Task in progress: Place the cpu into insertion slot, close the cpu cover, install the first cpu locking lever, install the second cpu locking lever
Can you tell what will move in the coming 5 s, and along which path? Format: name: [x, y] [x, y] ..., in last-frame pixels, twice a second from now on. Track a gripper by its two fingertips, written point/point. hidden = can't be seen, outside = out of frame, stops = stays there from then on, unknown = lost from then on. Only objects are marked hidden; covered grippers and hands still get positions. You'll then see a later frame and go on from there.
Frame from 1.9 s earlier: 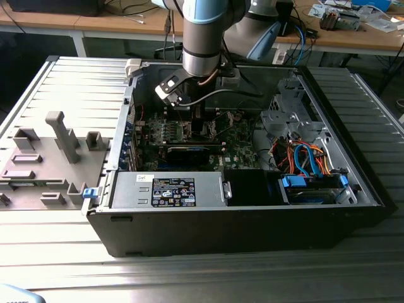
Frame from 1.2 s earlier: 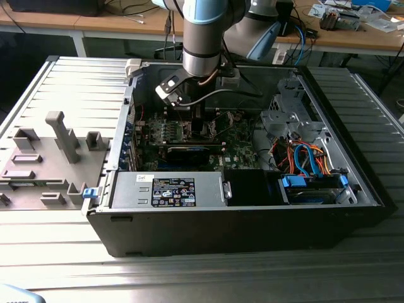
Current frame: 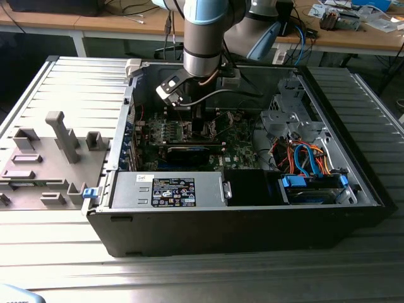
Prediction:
gripper: [196, 137]/[196, 125] [196, 137]/[196, 125] [196, 137]/[196, 125] [196, 138]/[196, 124] [196, 137]/[196, 124] [197, 134]/[196, 121] [197, 132]/[196, 124] [197, 125]/[197, 123] [197, 118]/[197, 118] [197, 114]/[197, 113] [198, 109]/[198, 109]

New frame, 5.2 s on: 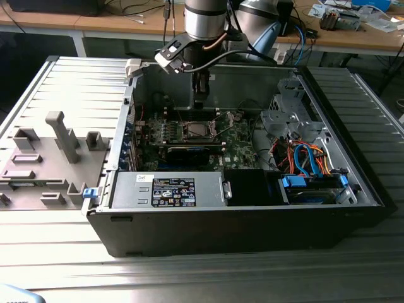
gripper: [198, 109]/[198, 109] [198, 109]/[198, 109] [198, 109]/[198, 109] [203, 109]/[203, 109] [205, 109]/[205, 109] [208, 109]/[208, 109] [210, 109]/[210, 109] [211, 109]/[211, 109] [213, 109]/[213, 109] stops

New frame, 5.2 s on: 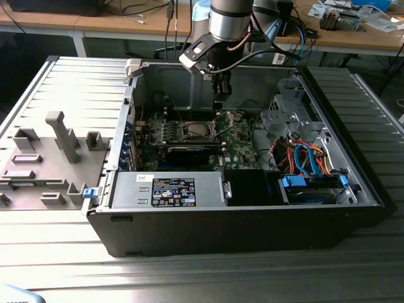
gripper: [217, 110]/[216, 109] [218, 110]/[218, 109] [219, 110]/[218, 109] [219, 110]/[219, 110] [220, 110]/[220, 110] [220, 110]/[220, 110] [220, 110]/[220, 110] [221, 110]/[221, 110] [222, 111]/[222, 110] stops

